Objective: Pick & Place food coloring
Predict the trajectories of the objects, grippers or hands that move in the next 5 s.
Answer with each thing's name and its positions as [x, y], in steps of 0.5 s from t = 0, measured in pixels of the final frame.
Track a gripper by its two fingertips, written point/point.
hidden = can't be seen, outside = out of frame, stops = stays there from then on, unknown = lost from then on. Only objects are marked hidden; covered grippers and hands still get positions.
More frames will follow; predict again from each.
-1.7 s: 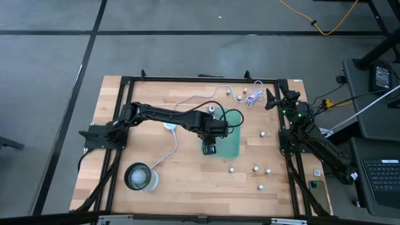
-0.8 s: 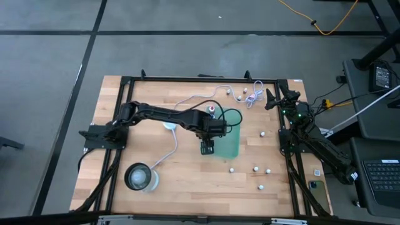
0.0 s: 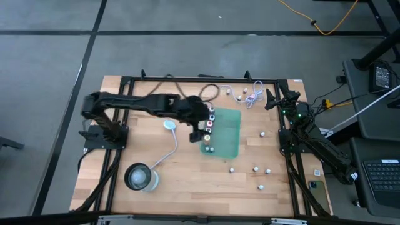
robot's left gripper: [209, 117]/[210, 132] [178, 92]/[185, 106] [148, 84]/[159, 93] [146, 89]/[154, 101] [149, 94]/[156, 105] stops
robot's right gripper: [267, 89]/[279, 85] [267, 89]/[279, 85] [267, 89]/[279, 85] [267, 89]/[279, 85] [267, 89]/[279, 85] [267, 89]/[279, 85] [267, 89]/[279, 85] [267, 89]/[279, 85] [267, 89]/[279, 85] [265, 90]/[277, 85] [275, 77]/[289, 74]

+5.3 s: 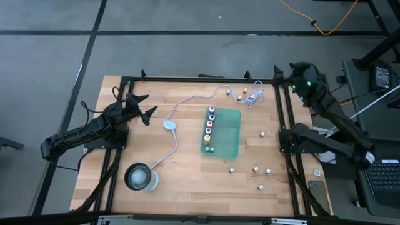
robot's right gripper: [274, 66]/[290, 64] [276, 66]/[293, 66] [265, 69]/[282, 73] [248, 80]/[265, 79] [236, 89]/[251, 84] [238, 77]/[253, 75] [238, 82]/[253, 81] [238, 90]/[251, 90] [237, 90]/[250, 90] [238, 91]/[246, 91] [239, 91]/[245, 91]

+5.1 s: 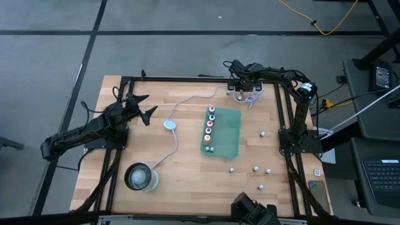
robot's right gripper: [240, 91]/[244, 91] [239, 90]/[241, 90] [238, 83]/[240, 82] [233, 108]/[234, 106] [225, 129]/[225, 126] [222, 142]/[223, 140] [219, 148]/[219, 145] [216, 150]/[216, 148] [215, 153]/[216, 148] [216, 153]/[217, 149] [212, 146]/[213, 141]

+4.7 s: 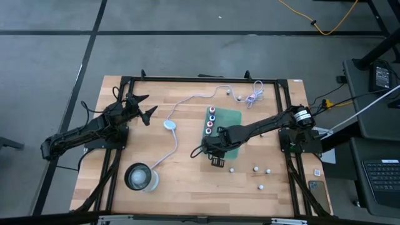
robot's right gripper: [215, 151]/[216, 147] [209, 143]/[211, 137] [214, 101]/[224, 93] [229, 78]/[240, 75] [234, 87]/[244, 86] [236, 97]/[245, 95] [235, 98]/[244, 96] [236, 99]/[241, 98] [239, 95]/[241, 95] [241, 88]/[242, 87] [244, 102]/[245, 101]

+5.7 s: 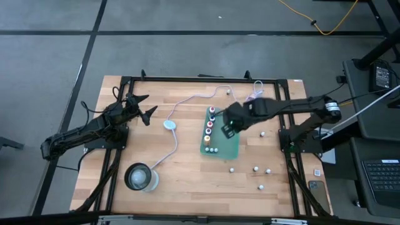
robot's right gripper: [234, 127]/[236, 126] [225, 144]/[227, 143] [222, 148]/[223, 147] [220, 151]/[221, 150] [219, 152]/[221, 151] [219, 154]/[222, 151] [218, 150]/[221, 148] [213, 124]/[220, 120] [224, 87]/[234, 83] [227, 79]/[237, 77] [224, 89]/[233, 86]

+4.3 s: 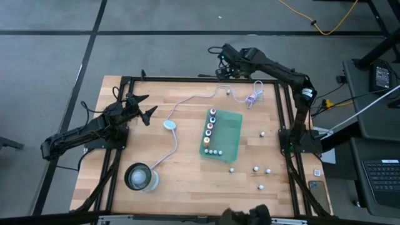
robot's right gripper: [227, 77]/[237, 74] [226, 85]/[235, 82] [224, 92]/[232, 89] [225, 93]/[231, 90] [227, 93]/[229, 92] [226, 86]/[228, 85] [223, 86]/[224, 85] [220, 111]/[221, 109] [230, 136]/[231, 134] [229, 150]/[230, 149] [226, 153]/[227, 151]

